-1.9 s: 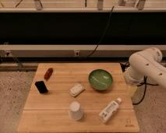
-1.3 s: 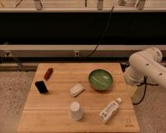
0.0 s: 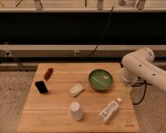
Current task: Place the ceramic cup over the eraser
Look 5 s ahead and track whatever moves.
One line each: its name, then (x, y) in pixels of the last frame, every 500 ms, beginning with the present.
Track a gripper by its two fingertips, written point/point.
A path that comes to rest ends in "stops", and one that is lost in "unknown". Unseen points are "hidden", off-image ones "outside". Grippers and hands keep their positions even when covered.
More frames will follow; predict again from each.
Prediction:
robot's right gripper: (124, 97)/(118, 78) (115, 98)/(108, 79) (106, 102)/(98, 83) (99, 108)/(88, 89) (92, 113)/(80, 95) (89, 117)/(77, 99) (88, 118)/(75, 100) (84, 117)/(71, 100) (82, 118)/(69, 103) (77, 114)/(72, 108) (74, 111)/(73, 111)

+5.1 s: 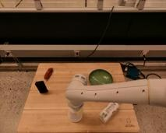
white ceramic cup: (75, 113) (71, 107) (62, 96) (52, 86) (44, 80) (41, 79) (39, 79) (41, 82) (43, 85) (45, 88) (46, 89)
robot's right gripper: (74, 111)/(73, 110) (68, 103)/(67, 102) (57, 93)/(56, 92) (48, 83)/(47, 83) (42, 78)/(42, 77) (38, 76)/(37, 76) (37, 78)/(36, 77) (39, 81)/(38, 80) (40, 83)/(40, 83) (44, 88)/(39, 86) (49, 92)/(37, 84)

